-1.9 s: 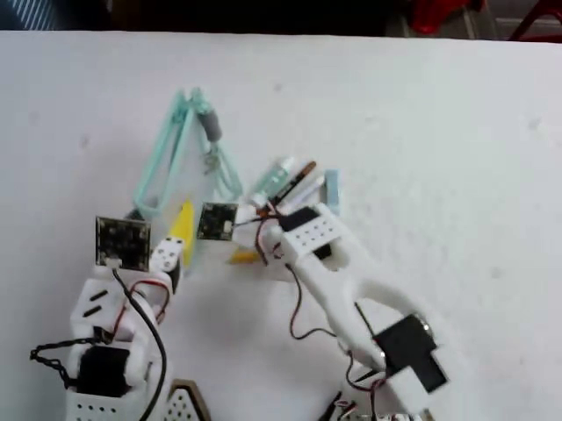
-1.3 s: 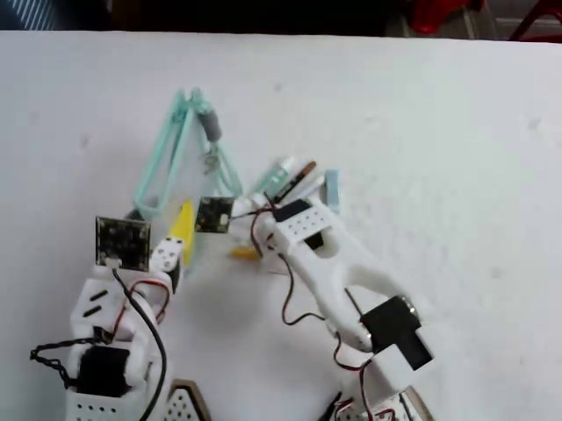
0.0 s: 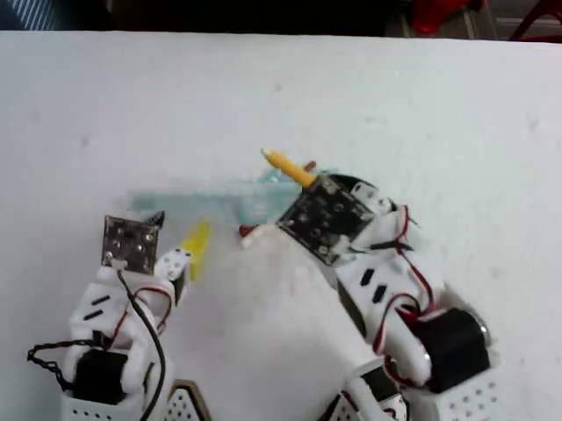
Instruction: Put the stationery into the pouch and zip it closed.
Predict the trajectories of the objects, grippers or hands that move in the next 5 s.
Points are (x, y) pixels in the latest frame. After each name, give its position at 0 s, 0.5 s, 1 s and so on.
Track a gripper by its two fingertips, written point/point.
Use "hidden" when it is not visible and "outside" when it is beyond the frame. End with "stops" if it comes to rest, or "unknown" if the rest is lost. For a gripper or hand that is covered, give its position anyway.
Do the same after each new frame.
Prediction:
mesh pouch with teal zipper: (212, 210) (229, 234) (246, 257) (253, 266) stops
yellow pen: (315, 187) (324, 185) (333, 182) (377, 211) (397, 234) (384, 245) stops
left gripper: (163, 211)/(205, 220) (181, 223)/(219, 239) (199, 235)/(232, 258) (207, 239)/(239, 267) (209, 237)/(242, 265) stops
right gripper: (297, 184)/(307, 174) (307, 182)/(321, 171) (317, 179)/(334, 169) (363, 203)/(378, 195) (383, 223)/(396, 217) (369, 236)/(382, 227) (349, 265)/(360, 239) (339, 317)/(345, 283) (340, 329)/(338, 300) (342, 325)/(338, 306) (337, 306)/(336, 293)

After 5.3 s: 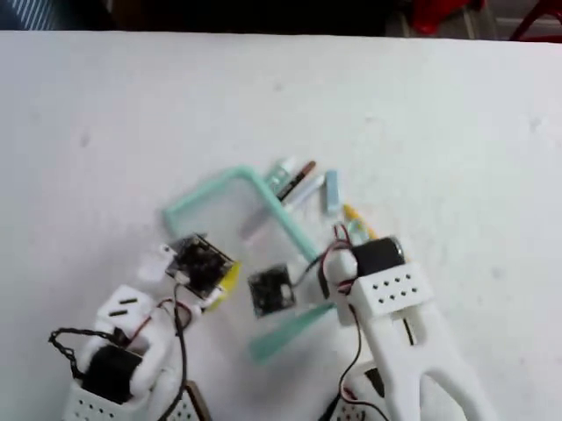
mesh pouch with teal zipper: (250, 262) (223, 230) (217, 202) (228, 193) (224, 188) (217, 184) (202, 186) (189, 187) (185, 187) (183, 187) (191, 185)
left gripper: (206, 234)/(239, 261) (168, 221)/(210, 235) (150, 216)/(196, 225) (132, 229)/(185, 238) (128, 237)/(187, 251) (183, 216)/(240, 238) (168, 211)/(208, 220) (156, 207)/(183, 206) (157, 207)/(183, 207) (158, 208)/(184, 208) (167, 208)/(201, 213)
right gripper: (328, 282)/(329, 270) (303, 228)/(309, 217) (261, 160)/(270, 150) (223, 137)/(235, 128) (203, 114)/(217, 107) (201, 109)/(215, 102) (203, 113)/(217, 106) (205, 114)/(219, 107) (214, 107)/(240, 98) (278, 129)/(317, 115) (357, 191)/(389, 178)

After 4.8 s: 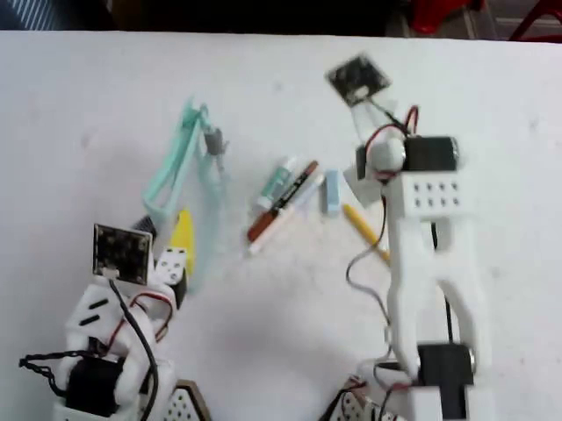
mesh pouch with teal zipper: (183, 187) (200, 184) stops
yellow pen: (381, 248) (381, 248) (382, 247) (384, 237) (364, 209) (345, 180) (291, 155) (229, 155) (151, 114) (163, 140) hidden
left gripper: (158, 208)/(185, 209) (175, 208)/(216, 216) (174, 206)/(214, 212) stops
right gripper: (358, 162)/(393, 151) (356, 222)/(384, 209) (360, 231)/(379, 221) (363, 221)/(375, 214) (344, 192)/(357, 185) (324, 163)/(339, 156) (273, 147)/(290, 137) (209, 145)/(226, 132) (127, 108)/(147, 93) (142, 132)/(159, 118) (182, 172)/(215, 125)

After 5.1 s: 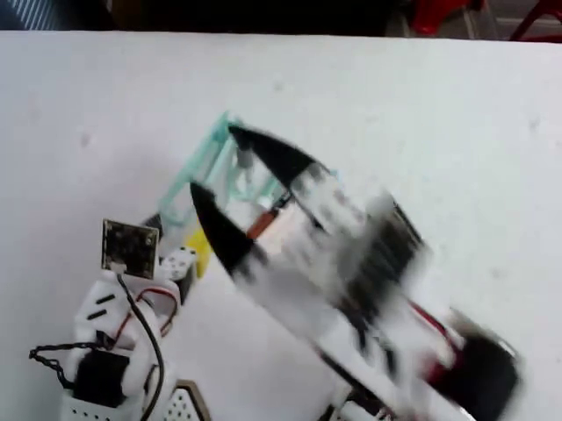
mesh pouch with teal zipper: (200, 184) (200, 184) (200, 184) (200, 184) (200, 184) (188, 185) (180, 186) stops
pastel lavender-pink pen: (286, 214) (286, 214) (286, 214) (286, 214) (286, 214) (286, 214) (286, 214) (286, 214) (286, 214) (291, 215) (300, 207)
left gripper: (174, 206)/(214, 211) (174, 206)/(214, 211) (174, 206)/(214, 211) (174, 206)/(214, 211) (174, 206)/(214, 211) (158, 203)/(201, 203) (148, 201)/(191, 199) stops
right gripper: (191, 182)/(229, 125) (273, 272)/(309, 209) (316, 306)/(350, 242) (315, 305)/(349, 244) (298, 300)/(332, 242) (282, 226)/(315, 190) (286, 183)/(317, 168) (295, 188)/(322, 184) (297, 191)/(320, 193) (298, 193)/(316, 196) (301, 178)/(315, 180)

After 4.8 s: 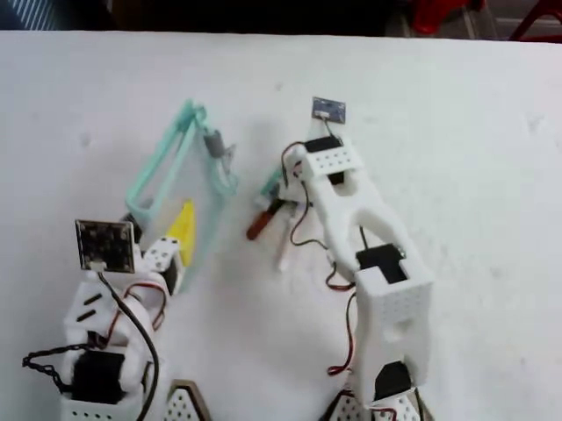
mesh pouch with teal zipper: (179, 186) (186, 188) (184, 184) (192, 184) (196, 184) stops
pastel lavender-pink pen: (299, 218) (301, 191) (234, 124) (203, 125) (180, 129) (175, 139) (181, 153) (183, 156) hidden hidden hidden
left gripper: (148, 201)/(191, 199) (153, 201)/(198, 203) (158, 202)/(204, 204) (168, 204)/(212, 210) (174, 206)/(218, 213) stops
right gripper: (299, 193)/(313, 196) (303, 156)/(318, 157) (221, 103)/(249, 95) (186, 107)/(212, 95) (161, 114)/(185, 101) (157, 130)/(179, 118) (165, 145)/(186, 134) (166, 148)/(187, 137) (169, 148)/(203, 122) (172, 149)/(212, 116) (220, 129)/(264, 101)

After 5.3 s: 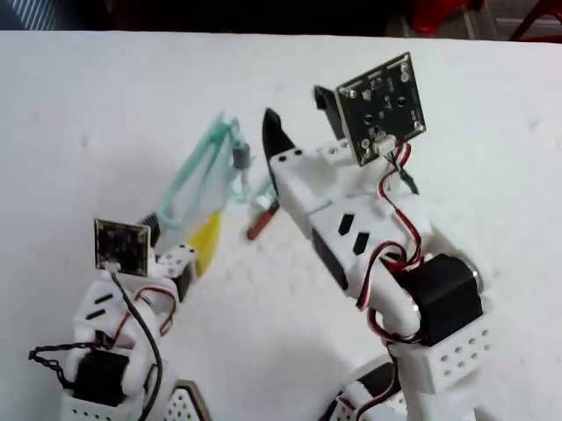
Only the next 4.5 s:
red and black marker: (281, 200) (281, 200) (281, 200) (281, 200) (282, 199) (283, 200) (284, 205) (287, 208) (290, 209) (293, 210)
right gripper: (268, 108)/(315, 86) (284, 127)/(327, 117) (290, 149)/(325, 147) (295, 167)/(323, 172) (296, 167)/(317, 172) (296, 167)/(311, 173) (295, 168)/(308, 173) (295, 165)/(308, 169) (297, 160)/(309, 163) (299, 156)/(311, 159)

